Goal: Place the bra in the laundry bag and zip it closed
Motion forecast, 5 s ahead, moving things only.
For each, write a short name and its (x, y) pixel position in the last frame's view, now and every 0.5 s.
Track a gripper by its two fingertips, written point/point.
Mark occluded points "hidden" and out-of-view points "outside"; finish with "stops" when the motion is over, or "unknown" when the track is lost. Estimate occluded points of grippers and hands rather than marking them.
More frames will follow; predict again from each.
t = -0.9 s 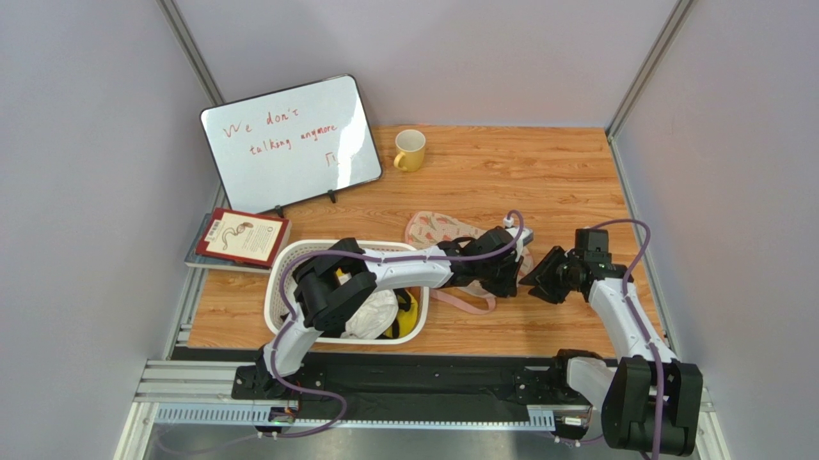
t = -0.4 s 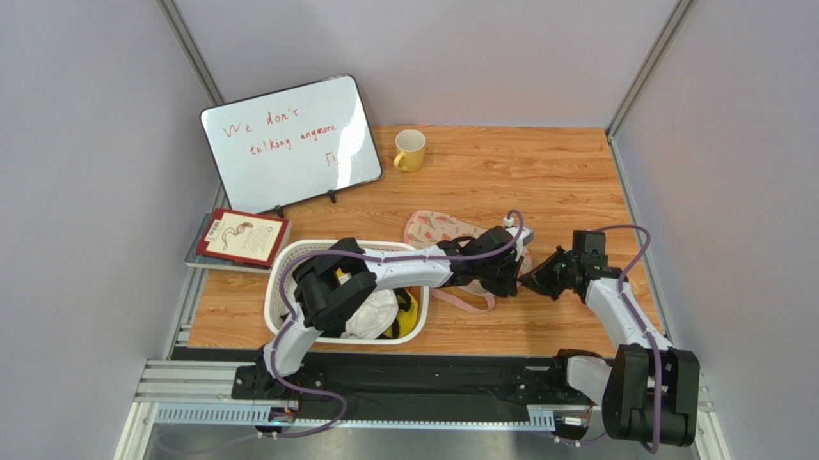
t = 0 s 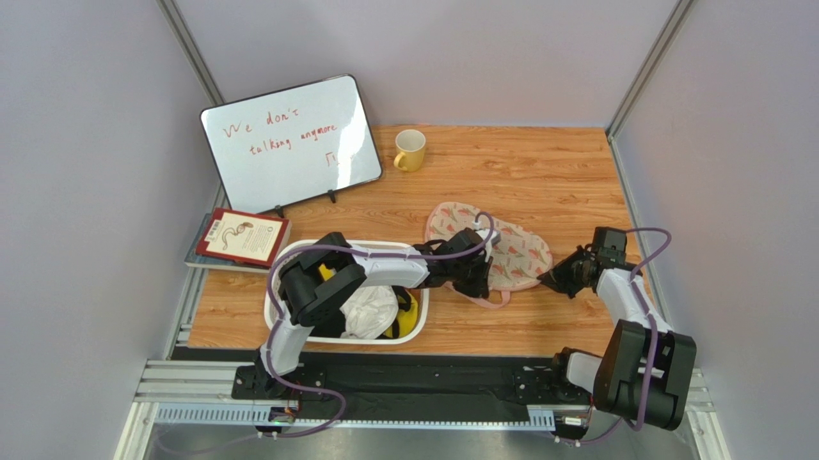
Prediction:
pink patterned laundry bag: (488, 249) (489, 263) (494, 264) (494, 266) (494, 266) (495, 265) (503, 259) (509, 249) (511, 250) (512, 250) (520, 249)
robot's left gripper: (487, 295)/(487, 295) (510, 282)/(510, 282) (517, 282)/(517, 282) (516, 289)/(516, 289) (518, 293)/(518, 293) (515, 291)/(515, 291) (483, 292)/(483, 292) (512, 279)/(512, 279) (516, 281)/(516, 281) (516, 283)/(516, 283) (491, 297)/(491, 297)
robot's right gripper: (541, 279)/(541, 279) (538, 255)/(545, 262) (538, 262)/(555, 277) (524, 270)/(532, 280) (524, 273)/(531, 282) (528, 280)/(528, 280) (537, 275)/(537, 275) (536, 253)/(548, 264) (521, 271)/(528, 278) (519, 268)/(524, 273) (526, 272)/(526, 272)

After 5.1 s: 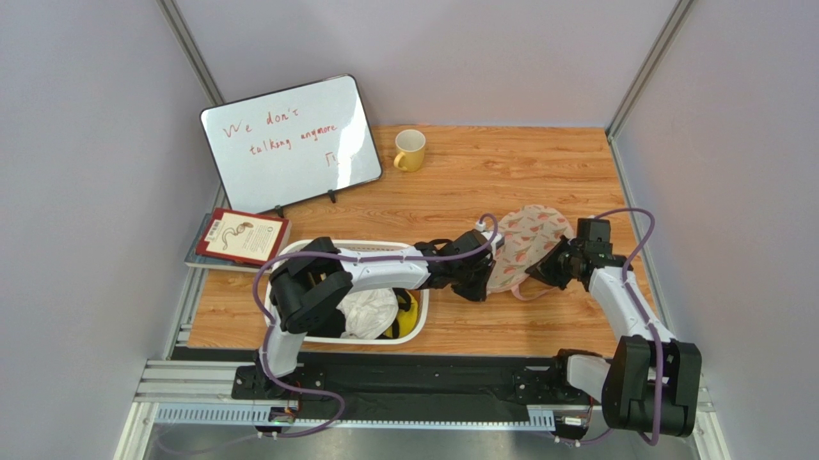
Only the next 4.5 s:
pink patterned laundry bag: (522, 249) (505, 245) (480, 244) (479, 243) (480, 242) (484, 239) (484, 232) (485, 235) (478, 240) (475, 240)
robot's left gripper: (484, 298)/(484, 298) (502, 291)/(502, 291) (509, 284)/(509, 284) (509, 285)/(509, 285) (509, 288)/(509, 288) (476, 302)/(476, 302) (496, 285)/(496, 285) (501, 284)/(501, 284) (473, 290)/(473, 290) (470, 283)/(492, 299)
robot's right gripper: (530, 272)/(530, 272) (523, 253)/(525, 254) (519, 262)/(535, 274) (516, 271)/(524, 278) (515, 269)/(518, 273) (524, 271)/(524, 271) (513, 259)/(529, 270) (515, 273)/(518, 275) (512, 275)/(519, 281) (502, 275)/(527, 285)

